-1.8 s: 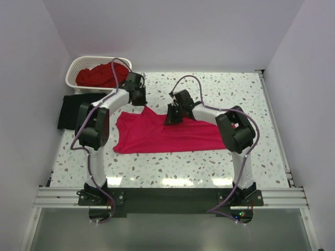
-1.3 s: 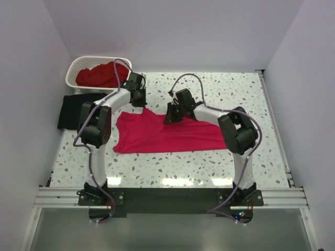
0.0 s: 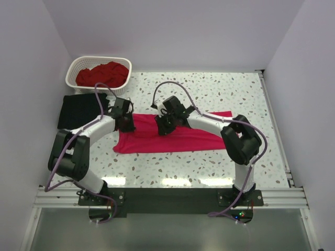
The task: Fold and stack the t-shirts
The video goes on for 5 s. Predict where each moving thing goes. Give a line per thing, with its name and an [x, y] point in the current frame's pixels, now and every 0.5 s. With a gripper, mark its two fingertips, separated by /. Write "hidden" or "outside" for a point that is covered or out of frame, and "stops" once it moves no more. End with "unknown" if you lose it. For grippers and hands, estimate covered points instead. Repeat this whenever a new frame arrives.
pink-red t-shirt: [174, 134] [174, 134] [174, 134] [174, 134] [177, 136] [180, 139] [181, 141] [180, 144] [180, 143] [188, 128] [191, 124]
robot's left gripper: [132, 130]/[134, 130] [126, 128]/[134, 126] [136, 129]/[139, 128] [130, 139]/[136, 137] [124, 145]/[131, 142] [124, 138]/[129, 136] [137, 108]/[150, 107] [119, 78]/[138, 75] [111, 126]/[129, 124] [115, 125]/[133, 124] [120, 128]/[137, 128]
robot's right gripper: [159, 134]/[161, 133] [164, 133]/[167, 131] [157, 129]/[158, 128] [164, 140]/[166, 140] [194, 134]/[200, 132] [199, 146]/[206, 145] [180, 176]/[187, 172] [166, 125]/[171, 124] [154, 116]/[158, 116] [175, 91]/[181, 93] [187, 85]/[196, 88]

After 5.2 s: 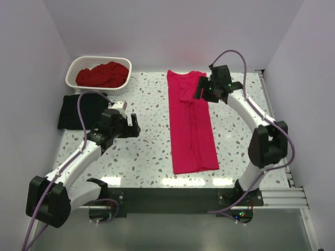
pink-red t-shirt: [191, 123] [191, 123] [191, 123] [188, 125] [187, 126] [187, 126] [186, 127] [186, 127] [184, 136] [182, 133] [182, 125]
robot's left gripper: [123, 129]/[140, 129] [151, 151]/[165, 153] [161, 160]/[173, 163] [158, 160]/[170, 163] [153, 162]/[165, 164] [154, 164]/[165, 167] [158, 166]/[165, 167] [156, 169]/[161, 171] [160, 180]/[160, 180] [162, 169]/[162, 169] [159, 133]/[159, 133]
robot's right gripper: [195, 98]/[205, 100] [206, 155]/[214, 155] [213, 161]/[220, 161] [203, 170]/[211, 170] [200, 173]/[206, 173] [203, 176]/[206, 176] [201, 176]/[201, 176] [201, 177]/[201, 177] [200, 182]/[200, 182] [200, 167]/[200, 167] [204, 133]/[204, 133]

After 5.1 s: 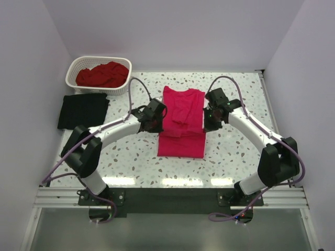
robot's left gripper: [160, 130]/[160, 130] [161, 125]/[161, 125] [156, 123]/[164, 123] [168, 143]/[169, 143] [168, 146]/[168, 146] [166, 147]/[167, 147] [166, 148]/[166, 148] [163, 149]/[167, 149] [162, 147]/[163, 146] [158, 156]/[158, 156] [148, 153]/[157, 152]
robot's right gripper: [205, 131]/[205, 131] [201, 127]/[201, 127] [197, 124]/[203, 123] [188, 135]/[189, 135] [186, 124]/[188, 124] [173, 123]/[176, 123] [163, 130]/[165, 129] [178, 103]/[182, 103] [183, 144]/[186, 145] [190, 152]/[192, 154] [169, 156]/[171, 156]

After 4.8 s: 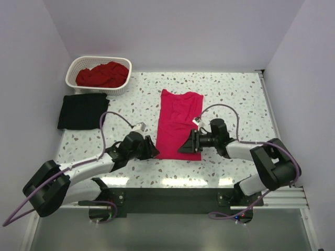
pink-red t-shirt: [180, 125] [180, 125] [180, 125] [180, 125] [180, 125] [180, 125] [180, 125] [180, 125] [179, 129] [177, 140] [176, 150]
robot's left gripper: [153, 153]/[159, 152] [142, 150]/[156, 148] [146, 155]/[161, 156] [149, 153]/[162, 153] [149, 153]/[162, 154] [149, 153]/[162, 154] [149, 153]/[162, 154] [148, 155]/[161, 156] [154, 153]/[160, 154] [158, 155]/[159, 155] [155, 184]/[155, 184]
robot's right gripper: [178, 151]/[180, 152] [166, 158]/[168, 159] [177, 145]/[183, 144] [198, 159]/[205, 159] [198, 160]/[204, 160] [198, 158]/[204, 158] [197, 160]/[201, 160] [198, 160]/[198, 160] [198, 160]/[198, 160] [198, 160]/[198, 160] [200, 184]/[200, 184]

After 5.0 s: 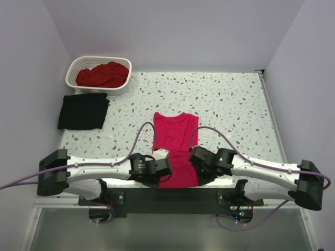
pink-red t-shirt: [176, 151] [175, 145] [173, 139] [173, 137] [174, 135] stops
robot's left gripper: [155, 184]/[155, 184] [155, 150]/[155, 150] [150, 127]/[150, 127] [152, 122]/[152, 122] [155, 119]/[155, 119] [157, 121]/[158, 121] [149, 117]/[161, 117] [170, 120]/[174, 120] [166, 116]/[169, 116] [159, 108]/[165, 107] [157, 127]/[160, 126]
robot's right gripper: [200, 184]/[200, 184] [199, 150]/[199, 150] [195, 125]/[195, 125] [192, 119]/[192, 119] [196, 121]/[196, 121] [200, 125]/[200, 125] [196, 117]/[205, 117] [184, 122]/[190, 123] [191, 115]/[195, 117] [190, 109]/[194, 112] [189, 124]/[192, 127]

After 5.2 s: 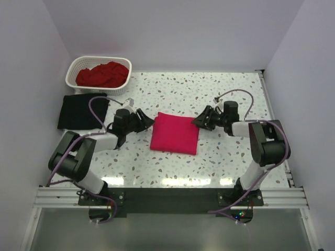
robot's left gripper: [148, 123]/[154, 121] [122, 116]/[139, 112] [109, 135]/[125, 130] [145, 136]/[157, 134] [160, 149]/[165, 146] [150, 147]/[156, 143] [124, 125]/[138, 121] [111, 127]/[128, 123] [102, 132]/[118, 126] [103, 132]/[118, 126] [107, 135]/[122, 130]
robot's right gripper: [191, 122]/[195, 125] [163, 136]/[171, 132] [148, 152]/[152, 147] [174, 137]/[183, 134] [182, 145]/[186, 148] [178, 135]/[182, 137] [158, 146]/[161, 150] [157, 139]/[162, 141] [145, 147]/[150, 142] [147, 153]/[153, 147] [152, 149]/[153, 149]

